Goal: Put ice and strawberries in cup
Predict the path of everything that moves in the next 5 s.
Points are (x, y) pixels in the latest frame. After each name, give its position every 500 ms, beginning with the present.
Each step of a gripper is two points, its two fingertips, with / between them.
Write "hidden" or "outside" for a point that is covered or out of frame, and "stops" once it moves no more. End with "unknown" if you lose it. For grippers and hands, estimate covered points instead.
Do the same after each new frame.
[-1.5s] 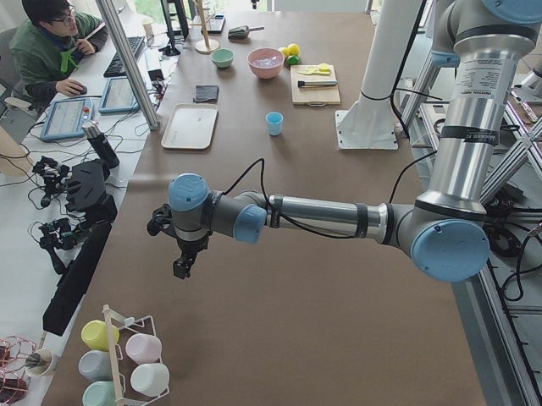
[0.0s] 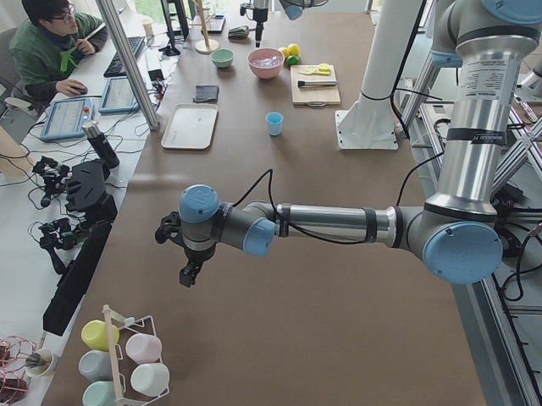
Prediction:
clear ice cube: (266, 64) (266, 64) (266, 64) (266, 64) (266, 64) (266, 63) (266, 62) (265, 60) (261, 59) (264, 76) (267, 93)
right gripper: (257, 47)/(257, 46) (261, 57)/(262, 55) (263, 61)/(264, 59) (264, 63)/(265, 62) (265, 65)/(266, 63) (265, 64)/(266, 62) (266, 63)/(266, 61) (265, 61)/(265, 59) (261, 59)/(261, 58) (264, 77)/(264, 75) (266, 94)/(267, 92)

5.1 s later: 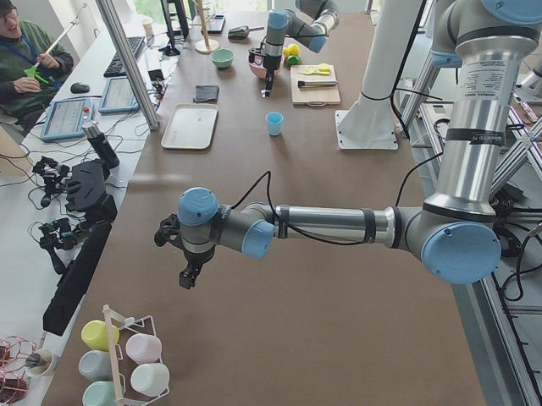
clear ice cube: (268, 96) (271, 103) (274, 111) (276, 117) hidden hidden hidden hidden hidden hidden hidden
right gripper: (267, 96)/(268, 95) (270, 104)/(271, 102) (273, 111)/(274, 109) (275, 115)/(275, 112) (269, 99)/(270, 97) (266, 80)/(267, 78) (263, 60)/(264, 59) (263, 57)/(263, 55) (262, 60)/(262, 58) (262, 65)/(262, 64) (263, 67)/(263, 65)

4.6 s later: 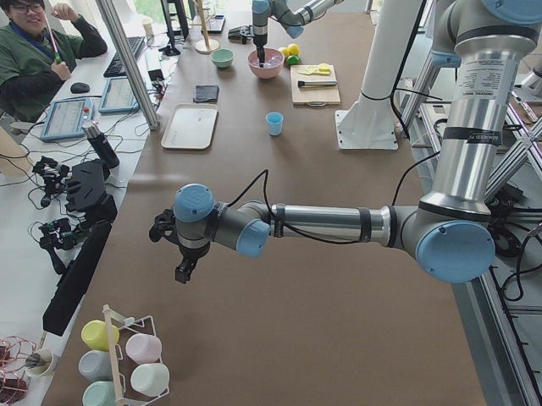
clear ice cube: (267, 66) (267, 66) (267, 66) (267, 66) (267, 66) (266, 65) (263, 64) (261, 63) (261, 70) (267, 89) (273, 107)
right gripper: (262, 67)/(262, 65) (264, 67)/(264, 65) (266, 66)/(266, 64) (267, 66)/(267, 64) (267, 66)/(267, 65) (266, 66)/(266, 65) (263, 65)/(264, 64) (261, 64)/(261, 62) (261, 71)/(262, 69) (267, 89)/(268, 88) (273, 108)/(274, 106)

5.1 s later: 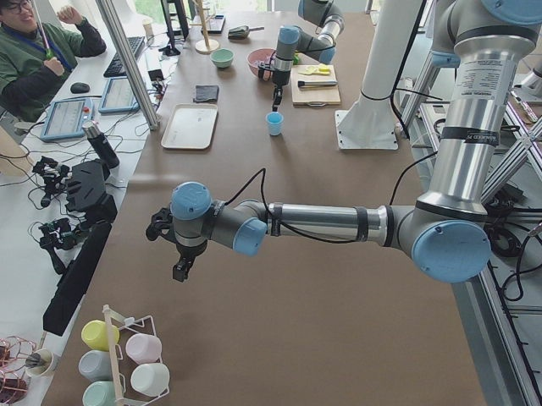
right gripper: (274, 111)/(275, 109) (273, 111)/(274, 109) (272, 111)/(273, 110) (270, 103)/(270, 102) (265, 86)/(266, 84) (260, 68)/(261, 66) (260, 62)/(261, 60) (264, 63)/(265, 61) (267, 64)/(268, 62) (269, 66)/(270, 64) (270, 67)/(271, 65)

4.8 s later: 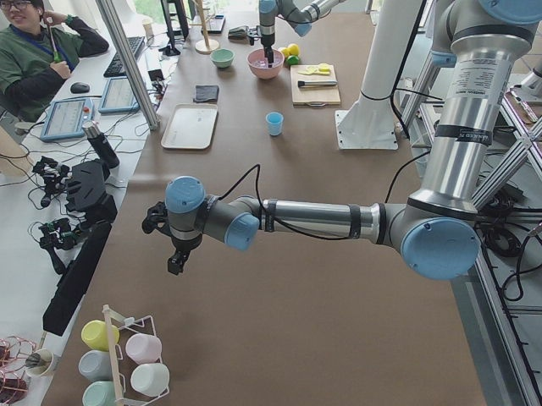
clear ice cube: (270, 65) (270, 65) (270, 65) (269, 65) (267, 63) (264, 60) (263, 65) (267, 84) (270, 102) (273, 110) (274, 118)
right gripper: (270, 67)/(271, 65) (271, 67)/(271, 65) (270, 67)/(270, 65) (270, 66)/(270, 64) (267, 64)/(267, 62) (264, 61)/(264, 59) (263, 66)/(263, 65) (266, 85)/(267, 84) (270, 103)/(270, 102) (272, 111)/(273, 110) (274, 118)/(274, 117)

